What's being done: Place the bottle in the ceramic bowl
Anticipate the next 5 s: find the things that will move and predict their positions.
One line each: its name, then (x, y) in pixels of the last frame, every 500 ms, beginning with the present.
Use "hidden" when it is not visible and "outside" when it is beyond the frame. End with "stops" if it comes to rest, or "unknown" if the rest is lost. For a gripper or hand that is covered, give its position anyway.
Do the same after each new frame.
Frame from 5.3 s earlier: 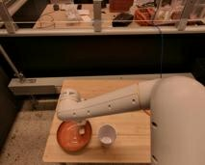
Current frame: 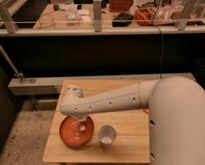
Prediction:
clear plastic bottle with white cap: (82, 117) (81, 121) (79, 127) stops

